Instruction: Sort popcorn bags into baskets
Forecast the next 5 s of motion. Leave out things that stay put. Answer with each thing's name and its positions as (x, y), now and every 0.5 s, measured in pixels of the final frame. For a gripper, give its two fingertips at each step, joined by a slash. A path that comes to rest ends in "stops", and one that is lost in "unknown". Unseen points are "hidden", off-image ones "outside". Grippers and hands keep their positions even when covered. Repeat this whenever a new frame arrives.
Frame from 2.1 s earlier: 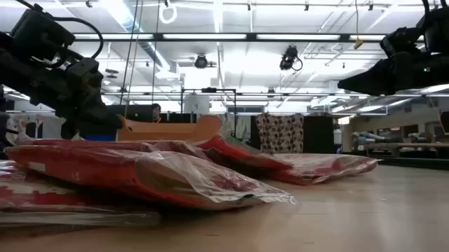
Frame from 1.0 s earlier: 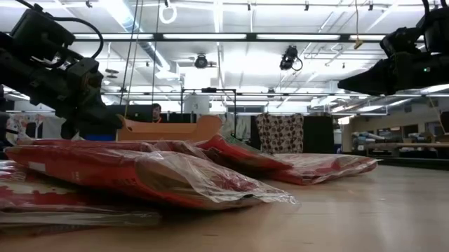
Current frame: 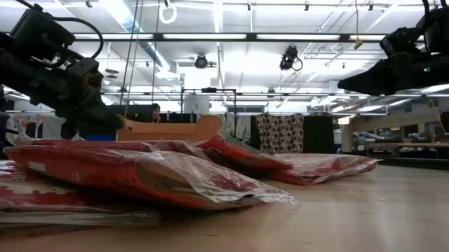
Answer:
red wrapped popcorn bag: (216, 152) (216, 152) (216, 152) (216, 152) (216, 152) (216, 152) (216, 152) (215, 152) (215, 151) (198, 141) (163, 98)
robot's left gripper: (121, 126)/(122, 126) (126, 118)/(126, 118) (129, 34)/(129, 33) (150, 16)/(148, 7) (156, 40)/(155, 22) (172, 57)/(171, 41) (155, 109)/(144, 107) (159, 134)/(139, 143) (154, 153)/(135, 164) (144, 152)/(143, 153) (116, 69)/(114, 67)
robot's right gripper: (339, 84)/(337, 85) (339, 84)/(337, 85) (339, 84)/(337, 85) (339, 83)/(337, 85) (339, 51)/(338, 65) (342, 40)/(339, 56) (350, 21)/(343, 38) (351, 19)/(343, 36) (349, 23)/(342, 39) stops

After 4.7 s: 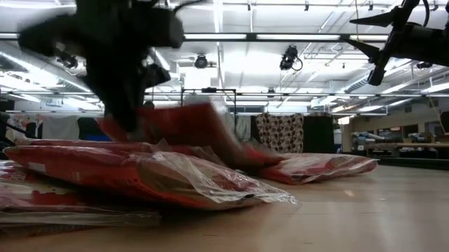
red wrapped popcorn bag: (187, 134) (148, 74) (162, 90) hidden hidden hidden hidden hidden hidden hidden hidden
red wrapped popcorn bag: (126, 155) (126, 155) (126, 155) (126, 155) (126, 155) (126, 155) (126, 155) (126, 156) (131, 153) (149, 128) (162, 90)
robot's left gripper: (134, 127)/(131, 127) (119, 69)/(118, 68) (147, 89)/(147, 89) (160, 118)/(160, 119) (157, 137)/(156, 140) (178, 113)/(175, 113) (168, 120)/(161, 116) (151, 140)/(117, 147) (142, 165)/(126, 173) (129, 125)/(126, 125) (156, 83)/(155, 83)
robot's right gripper: (349, 23)/(342, 39) (348, 25)/(342, 41) (346, 30)/(341, 46) (346, 34)/(341, 50) (346, 35)/(341, 51) (346, 33)/(341, 49) (347, 28)/(341, 44) (347, 26)/(341, 42) stops

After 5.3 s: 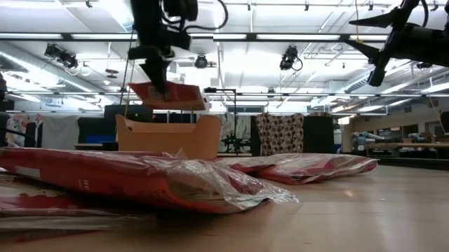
red wrapped popcorn bag: (168, 97) (163, 117) hidden hidden hidden hidden hidden hidden hidden hidden hidden
red wrapped popcorn bag: (224, 167) (224, 167) (224, 167) (224, 167) (224, 167) (224, 167) (214, 156) (192, 129) (169, 103) (167, 118) hidden
robot's left gripper: (163, 93)/(163, 93) (161, 111)/(161, 112) (168, 118)/(167, 118) (175, 106)/(165, 103) (202, 129)/(186, 136) (197, 159)/(179, 171) (184, 164)/(183, 165) (165, 76)/(165, 76) (152, 81)/(152, 81) (158, 114)/(158, 114) (162, 125)/(162, 127)
robot's right gripper: (348, 24)/(342, 41) (347, 29)/(341, 45) (348, 27)/(342, 43) (348, 26)/(342, 42) (348, 24)/(342, 40) (348, 24)/(342, 40) (348, 25)/(342, 41) (347, 27)/(341, 43) (345, 32)/(340, 48) (344, 36)/(340, 51) (344, 37)/(341, 53)

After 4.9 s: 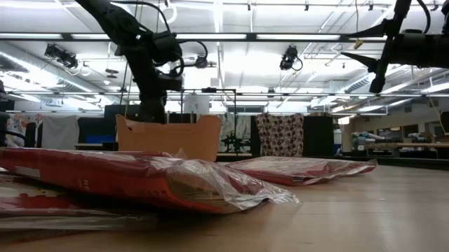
red wrapped popcorn bag: (109, 165) (109, 165) (109, 165) (109, 165) (109, 165) (116, 161) (131, 117) (145, 113) (159, 121) hidden hidden
robot's left gripper: (164, 123)/(164, 124) (167, 109)/(166, 112) (151, 97)/(141, 94) (96, 120)/(52, 109) (103, 154)/(71, 165) (85, 179)/(73, 184) (112, 115)/(110, 115) (154, 89)/(153, 89) (163, 112)/(162, 112) (173, 123)/(171, 126) (193, 100)/(192, 99)

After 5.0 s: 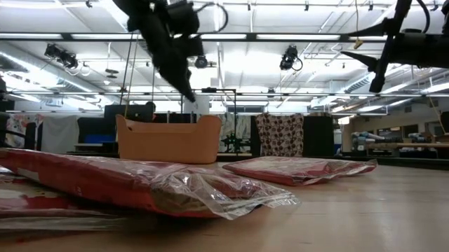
red wrapped popcorn bag: (293, 170) (293, 170) (293, 170) (293, 170) (293, 170) (293, 170) (293, 170) (285, 169) (274, 168) (227, 113) (196, 65)
robot's left gripper: (193, 100)/(192, 99) (159, 80)/(153, 67) (117, 73)/(105, 60) (130, 75)/(120, 66) (139, 79)/(132, 73) (128, 84)/(118, 80) (130, 84)/(118, 80) (129, 84)/(118, 80) (135, 75)/(129, 68) (149, 32)/(149, 20) (146, 18)/(145, 3)
robot's right gripper: (344, 36)/(340, 51) (343, 34)/(338, 50) (328, 54)/(329, 71) (330, 80)/(335, 96) (336, 105)/(343, 123) (360, 140)/(374, 159) (342, 155)/(358, 173) (316, 164)/(330, 183) (307, 159)/(308, 160) (263, 107)/(263, 107) (224, 59)/(224, 59)

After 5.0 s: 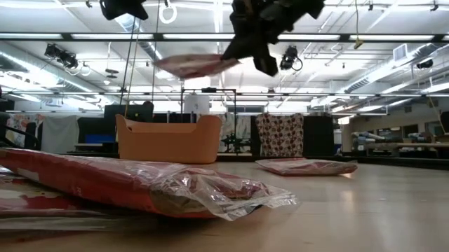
red wrapped popcorn bag: (196, 65) (201, 50) (206, 35) (205, 17) (204, 7) (201, 8) (177, 39) (173, 87) (173, 103) hidden hidden
robot's left gripper: (146, 18)/(145, 3) (147, 9)/outside (164, 19)/(162, 20) (181, 8)/(175, 20) (198, 6)/(195, 15) (198, 5)/(198, 6) (171, 45)/(170, 47) (167, 90)/(167, 92) (169, 105)/(169, 106) (169, 125)/(169, 127) (169, 119)/(171, 121)
robot's right gripper: (224, 59)/(224, 59) (232, 60)/(232, 60) (235, 36)/(235, 36) (238, 17)/(238, 17) (239, 1)/(239, 1) (237, 1)/(237, 13) (234, 23)/(237, 37) (236, 2)/(239, 18) outside/(243, 14) (239, 5)/(243, 19) outside/(242, 14)

